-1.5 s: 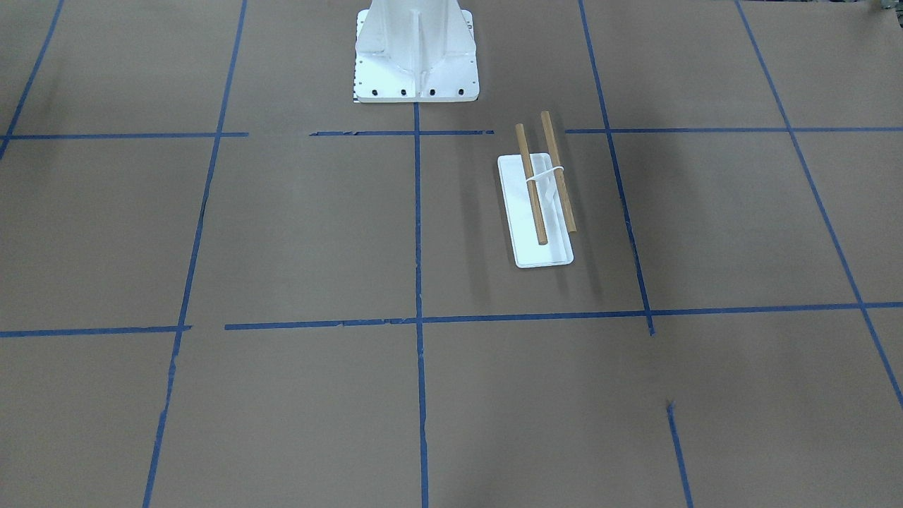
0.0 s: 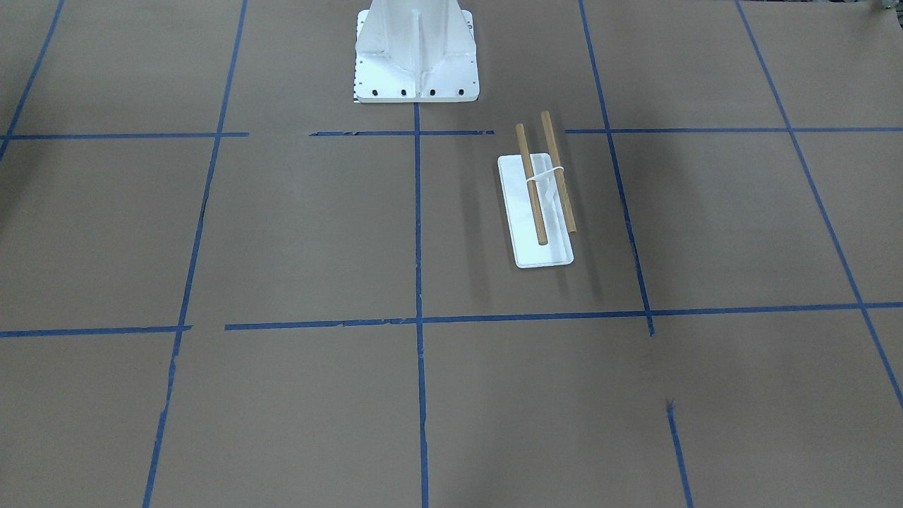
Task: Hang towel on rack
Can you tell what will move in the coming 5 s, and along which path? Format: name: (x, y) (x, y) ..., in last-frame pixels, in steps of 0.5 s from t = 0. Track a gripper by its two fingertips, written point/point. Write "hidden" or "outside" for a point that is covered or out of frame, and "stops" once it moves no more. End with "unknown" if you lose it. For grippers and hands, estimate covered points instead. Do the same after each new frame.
purple towel: hidden hidden (92, 371) (191, 306) (290, 241) (384, 179) (385, 168) (387, 158) (388, 151) stops
robot's left gripper: outside outside outside (838, 237)/(800, 218) (637, 230)/(610, 219) (509, 209)/(474, 206) (453, 200)/(416, 199) (437, 204)/(399, 207) (432, 201)/(395, 204) (421, 187)/(385, 187) (400, 183)/(395, 183)
robot's right gripper: outside outside (74, 338)/(69, 339) (256, 243)/(252, 245) (339, 169)/(335, 172) (382, 137)/(378, 140) (392, 129)/(388, 132) (397, 110)/(393, 113) stops

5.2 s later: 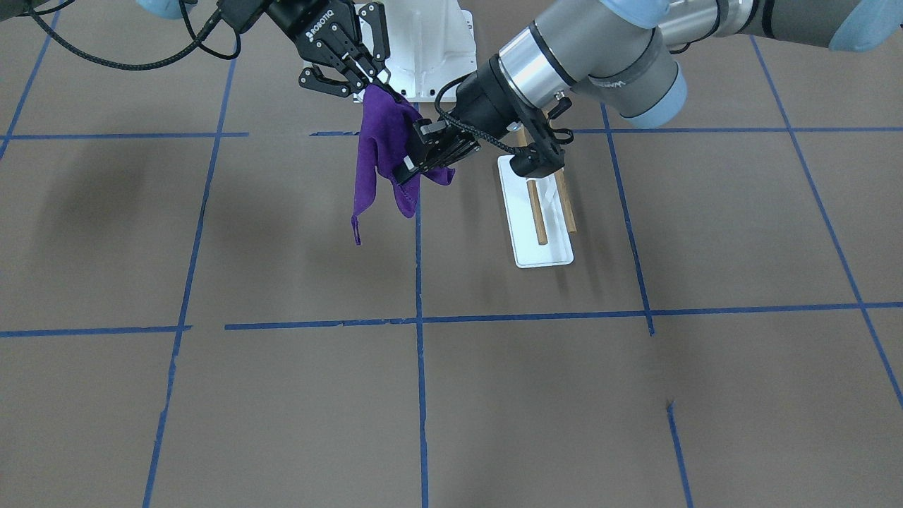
purple towel: (392, 151) (393, 168) (394, 186) (397, 198) (406, 193) (426, 186) (471, 175) (512, 170) (548, 173) (549, 180) (534, 183)
robot's left gripper: (398, 179)/(397, 179) (400, 174)/(399, 174) (403, 177)/(402, 176) (411, 191)/(410, 191) (409, 180)/(408, 180) (437, 145)/(436, 144) (488, 134)/(487, 134) (560, 152)/(559, 152) (629, 166)/(628, 166) (645, 176)/(641, 177) (666, 173)/(627, 183)
robot's right gripper: (396, 105)/(392, 108) (400, 79)/(369, 110) (336, 67)/(290, 108) (241, 104)/(194, 133) (105, 143)/(51, 160) (33, 162)/outside outside outside outside outside outside

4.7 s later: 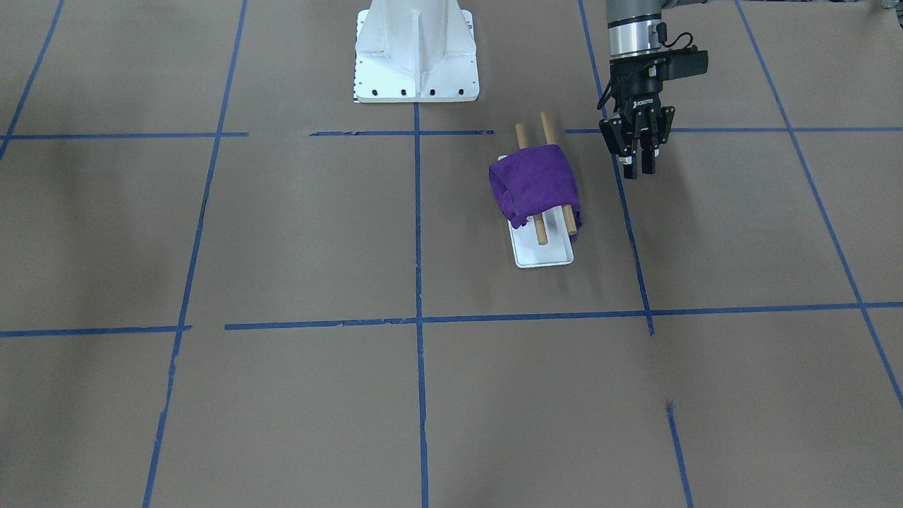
robot's left gripper: (649, 175)/(633, 180) (674, 173)/(627, 184) (729, 186)/(671, 192) (831, 200)/(767, 193) outside/(894, 191) outside outside outside stops

